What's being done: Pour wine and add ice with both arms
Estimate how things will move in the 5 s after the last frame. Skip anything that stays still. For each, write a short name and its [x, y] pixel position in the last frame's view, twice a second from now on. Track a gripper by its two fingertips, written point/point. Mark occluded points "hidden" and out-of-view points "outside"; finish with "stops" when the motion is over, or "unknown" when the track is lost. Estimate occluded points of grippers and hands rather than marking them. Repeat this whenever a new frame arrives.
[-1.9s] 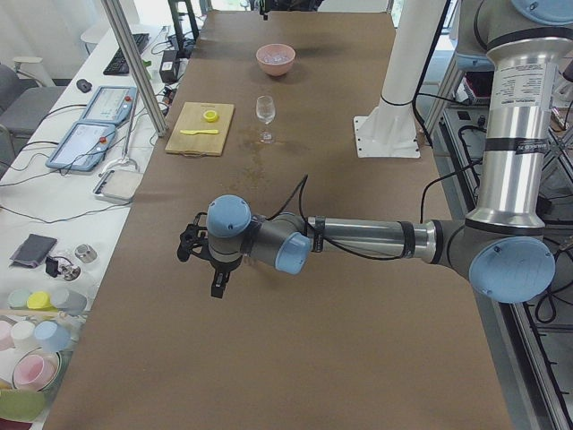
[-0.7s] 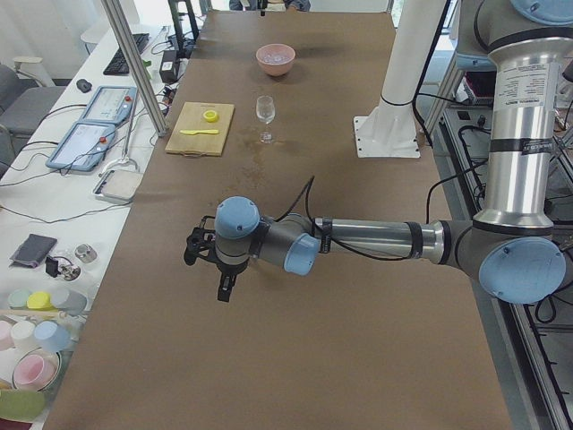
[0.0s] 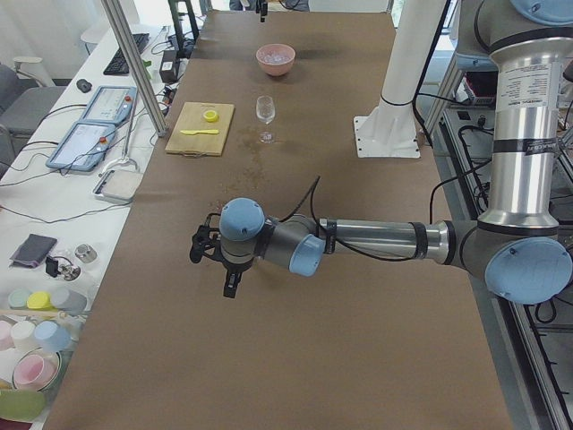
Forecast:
robot's left gripper: [231, 290]/[240, 259] [233, 268]/[244, 239] [239, 272]/[252, 243] [242, 266]/[256, 237] [238, 268]/[249, 237] [232, 273]/[242, 241] [232, 269]/[243, 240] [233, 259]/[245, 234] [234, 255]/[246, 232] [235, 257]/[246, 234] [236, 261]/[247, 239]

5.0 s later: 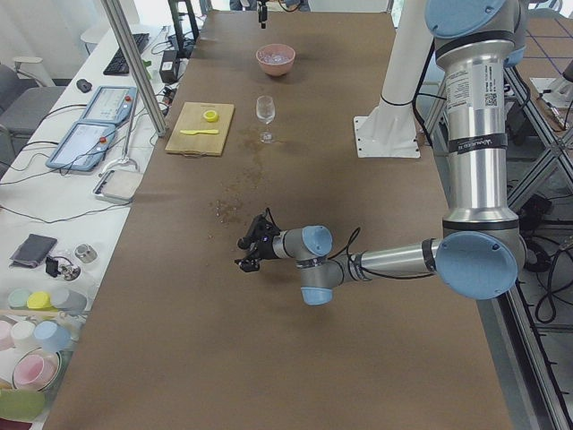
steel jigger: [245, 252] [245, 252] [245, 252] [245, 250] [243, 243] [242, 235] [243, 212] [247, 167] [251, 121] [257, 106] [260, 103]
robot's left gripper: [236, 261]/[247, 239] [234, 262]/[245, 241] [234, 260]/[245, 239] [234, 260]/[244, 240] [236, 260]/[242, 248] [238, 252]/[240, 247] [231, 215]/[234, 210] [231, 157]/[234, 154] [246, 123]/[249, 121] [250, 112]/[253, 111] [253, 111]/[256, 112]

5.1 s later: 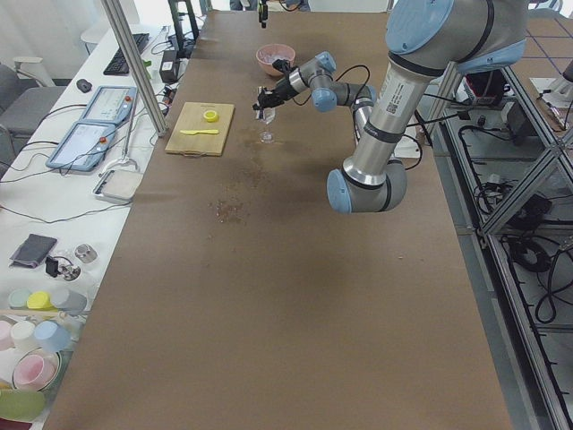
steel jigger: [261, 102] [261, 103] [260, 104] [257, 105] [255, 105] [254, 104] [254, 102] [246, 126] [234, 167] [231, 216] [232, 244]
robot's left gripper: [254, 110]/[257, 111] [254, 110]/[257, 112] [253, 110]/[256, 112] [252, 106]/[255, 110] [250, 104]/[253, 108] [249, 103]/[253, 108] [249, 100]/[252, 104] [238, 124]/[241, 125] [226, 172]/[229, 170] [224, 226]/[227, 222] [228, 256]/[230, 251]

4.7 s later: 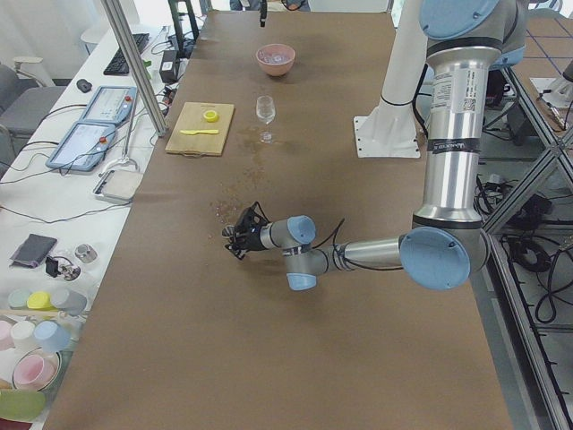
steel jigger: [231, 240] [234, 248] [236, 254] [238, 254] hidden hidden hidden [238, 254] stops
robot's left gripper: [227, 247]/[229, 242] [228, 256]/[230, 251] [227, 261]/[234, 246] [232, 265]/[243, 244] [233, 270]/[245, 246] [214, 270]/[220, 240] [211, 263]/[214, 231] stops
robot's right gripper: [264, 32]/[263, 28] [264, 33]/[264, 29] [265, 34]/[264, 30] [265, 35]/[264, 30] [265, 35]/[264, 31] [265, 40]/[264, 34] [272, 50]/[270, 43] [278, 59]/[275, 51] [279, 63]/[277, 55] [280, 65]/[278, 59] [279, 65]/[278, 61]

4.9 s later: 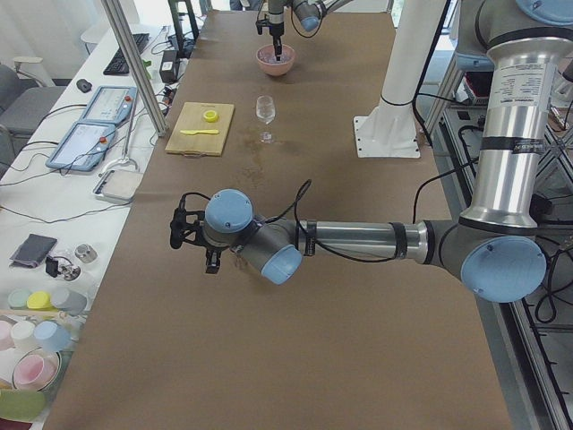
clear ice cube: [278, 60] [274, 58] [269, 57] [262, 61] [262, 83] [264, 97] [265, 112] [266, 117] stops
robot's left gripper: [210, 263]/[214, 231] [210, 263]/[214, 231] [211, 264]/[215, 232] [215, 270]/[218, 238] [216, 272]/[219, 240] [216, 272]/[219, 240] [216, 274]/[219, 242] [210, 275]/[213, 242] [202, 285]/[208, 254] [206, 300]/[212, 268] [208, 303]/[217, 274]
robot's right gripper: [279, 65]/[278, 61] [278, 65]/[277, 62] [268, 59]/[267, 56] [263, 68]/[264, 66] [261, 88]/[263, 85] [259, 96]/[262, 94] [257, 97]/[262, 91] [261, 83]/[266, 77] [262, 54]/[263, 47] [270, 33]/[268, 25] [273, 23]/[270, 15]

